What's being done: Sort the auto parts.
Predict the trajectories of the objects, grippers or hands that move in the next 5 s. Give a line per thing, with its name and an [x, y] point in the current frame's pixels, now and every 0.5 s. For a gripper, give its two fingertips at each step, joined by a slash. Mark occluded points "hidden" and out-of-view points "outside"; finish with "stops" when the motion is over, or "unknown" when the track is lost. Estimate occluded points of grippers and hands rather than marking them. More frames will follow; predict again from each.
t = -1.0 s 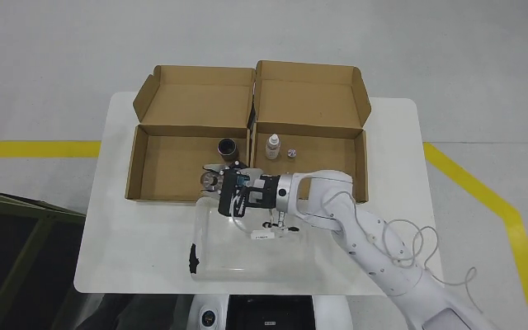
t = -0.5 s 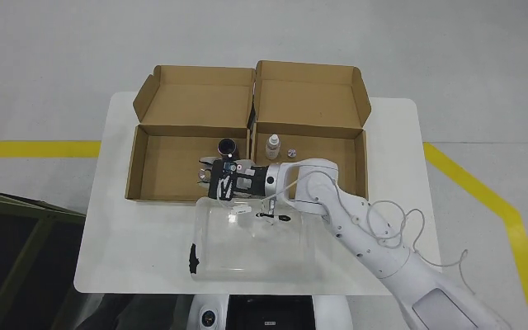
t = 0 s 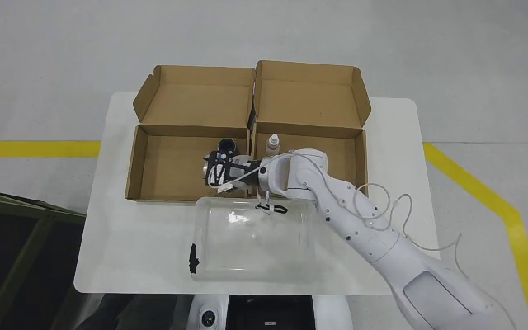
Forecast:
silver cylindrical metal part: [212, 172] hidden hidden hidden hidden hidden hidden [224, 176] stops
robot's right gripper: [204, 179]/[207, 162] [208, 180]/[211, 164] [213, 180]/[215, 165] [214, 182]/[217, 167] [208, 185]/[211, 164] [194, 183]/[197, 155] [210, 187]/[220, 145] [259, 193]/[281, 148] [319, 197]/[357, 158] [356, 210]/[406, 174] [367, 207]/[419, 174]

